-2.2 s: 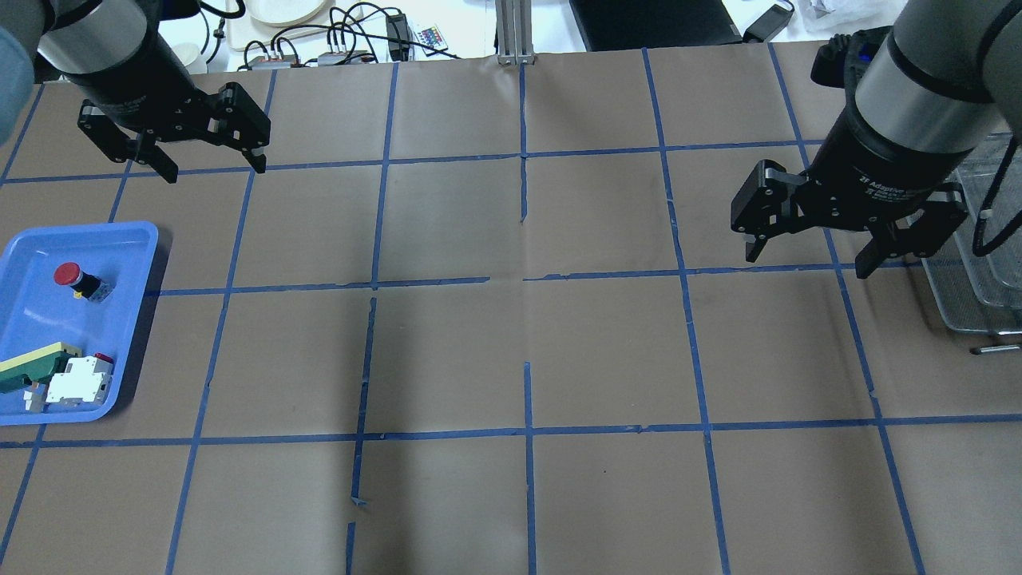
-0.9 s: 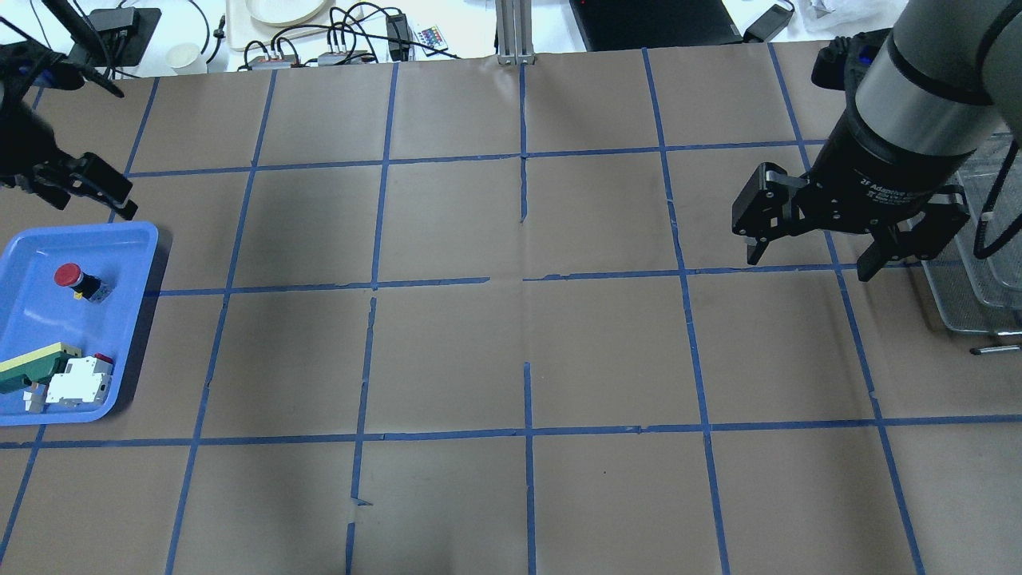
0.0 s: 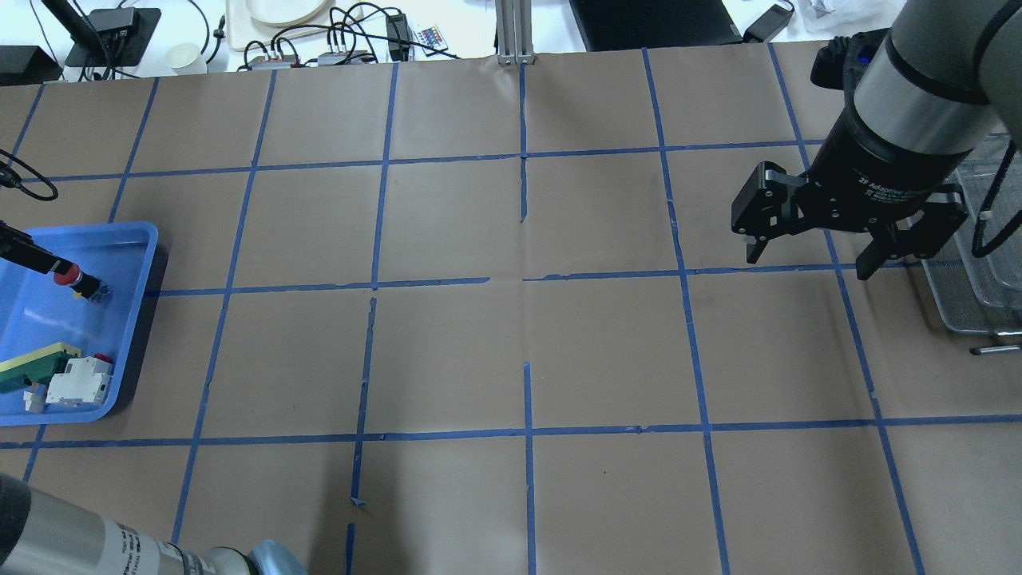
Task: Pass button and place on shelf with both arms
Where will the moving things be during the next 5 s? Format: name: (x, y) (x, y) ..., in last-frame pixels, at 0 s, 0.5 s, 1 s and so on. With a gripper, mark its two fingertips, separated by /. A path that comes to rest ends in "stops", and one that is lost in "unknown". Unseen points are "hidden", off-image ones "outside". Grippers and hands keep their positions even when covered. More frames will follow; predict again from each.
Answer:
red push button: (78, 281) (78, 281) (78, 281) (79, 281) (81, 282) (84, 283) (85, 282) (86, 281) (121, 273) (221, 248) (332, 225)
robot's left gripper: (22, 240)/(61, 266) (57, 258)/(87, 290) (62, 272)/(89, 301) (54, 271)/(78, 294) (51, 266)/(74, 287) (56, 270)/(79, 289) (64, 268)/(81, 283) (61, 270)/(77, 282) (88, 265)/(104, 272) (202, 241)/(214, 239) (321, 227)/(327, 214)
robot's right gripper: (756, 255)/(857, 270) (749, 247)/(847, 264) (740, 234)/(828, 264) (672, 190)/(728, 255) (658, 155)/(693, 232) (644, 119)/(662, 200) (637, 112)/(650, 192) (633, 125)/(647, 203) (632, 132)/(645, 209) (642, 127)/(653, 203) (661, 97)/(665, 172)

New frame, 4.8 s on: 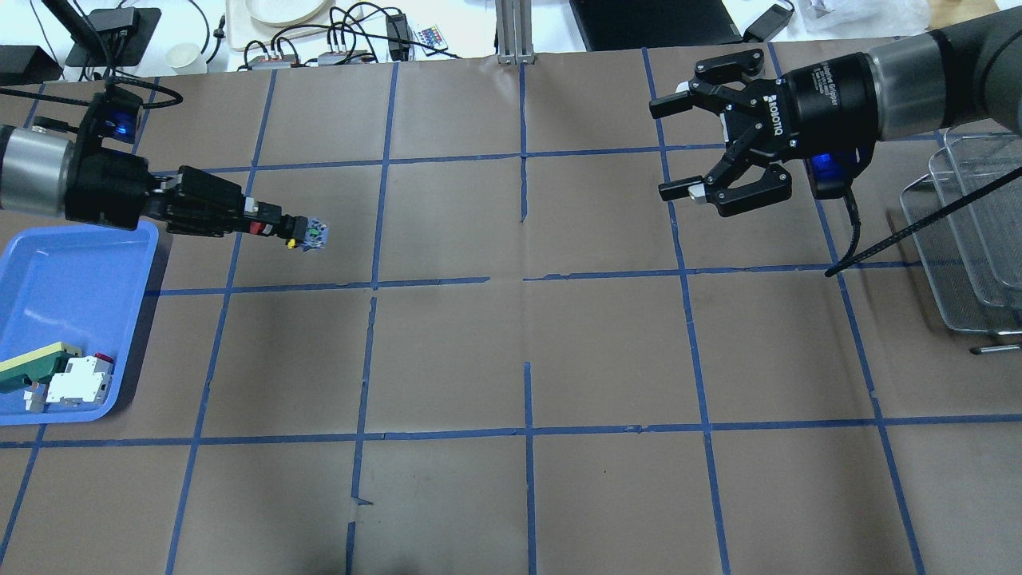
red push button: (292, 230) (392, 218) (444, 213) (468, 207) (483, 215) stops
robot's left gripper: (274, 228)/(283, 218) (373, 221)/(376, 205) (436, 225)/(437, 207) (450, 214)/(449, 194) (466, 223)/(466, 203) stops
robot's right gripper: (652, 114)/(660, 190) (669, 86)/(670, 161) (657, 90)/(652, 162) (625, 115)/(621, 188) (593, 137)/(586, 210) (566, 159)/(559, 232) (543, 165)/(534, 238) (536, 179)/(528, 251) (530, 174)/(520, 246) (516, 187)/(507, 260) (513, 193)/(505, 267)

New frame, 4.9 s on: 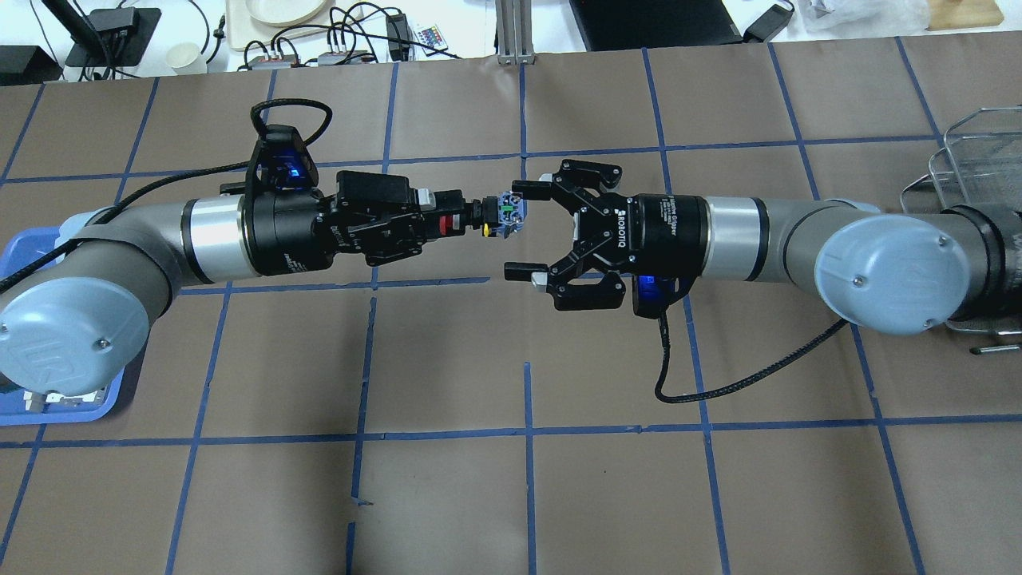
red push button: (484, 216) (484, 216) (484, 217) (484, 217) (484, 219) (482, 222) (478, 228) (479, 227) (479, 227) (482, 219) (525, 215)
robot's left gripper: (468, 223)/(467, 203) (467, 223)/(467, 204) (468, 223)/(467, 204) (467, 224)/(467, 204) (468, 225)/(468, 205) (468, 225)/(468, 206) (468, 225)/(468, 206) (468, 225)/(467, 205) (467, 225)/(467, 205) (463, 232)/(462, 200) (434, 242)/(439, 204)
robot's right gripper: (513, 193)/(505, 267) (515, 201)/(508, 276) (517, 201)/(511, 277) (515, 202)/(509, 277) (513, 203)/(507, 278) (509, 207)/(503, 273) (500, 217)/(496, 252) (502, 214)/(498, 247) (504, 210)/(501, 242) (504, 208)/(501, 239) (536, 200)/(535, 232)

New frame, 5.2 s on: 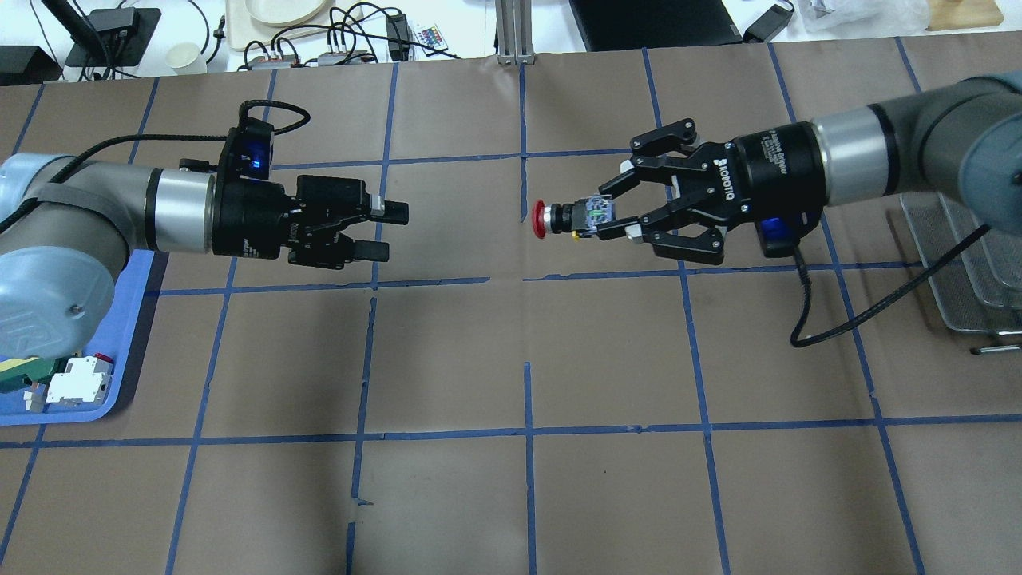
red push button: (573, 217) (695, 221) (841, 242) (981, 217) hidden hidden hidden hidden hidden (1008, 193) (1008, 193)
robot's left gripper: (396, 251)/(413, 216) (325, 258)/(364, 229) (247, 252)/(302, 235) (193, 225)/(261, 217) (192, 198)/(270, 192) (203, 201)/(282, 189) (187, 203)/(269, 194) stops
robot's right gripper: (589, 197)/(593, 231) (699, 200)/(719, 234) (850, 235)/(888, 248) (1012, 200)/outside outside outside outside outside outside outside (980, 194)/outside

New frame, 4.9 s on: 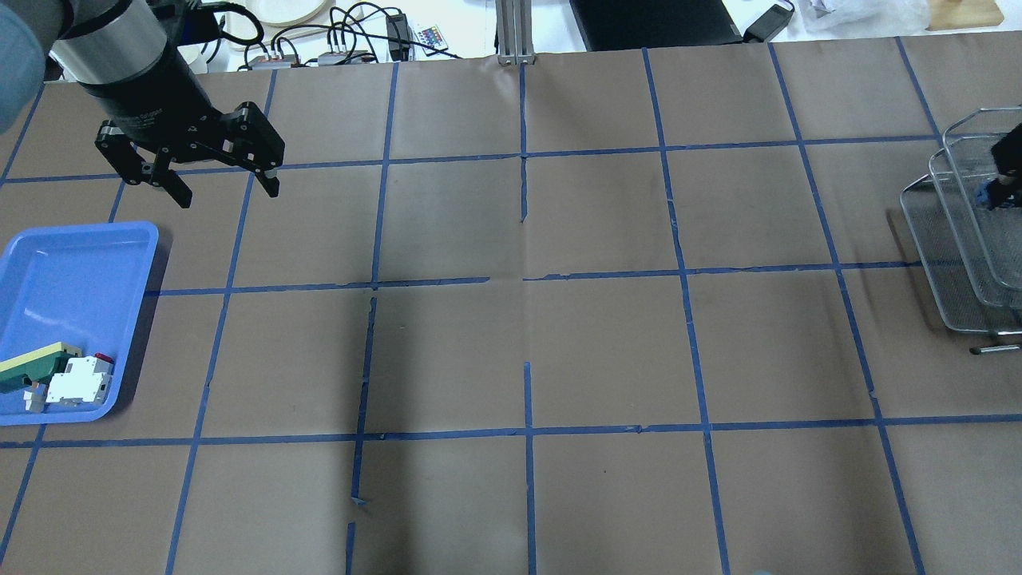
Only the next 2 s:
robot's left gripper: (191, 202)/(272, 192) (189, 193)/(270, 183) (186, 187)/(267, 177) stops
robot's right gripper: (1000, 196)/outside (804, 203)/(903, 209) (736, 255)/(831, 259) (743, 257)/(837, 262) (745, 250)/(840, 256)

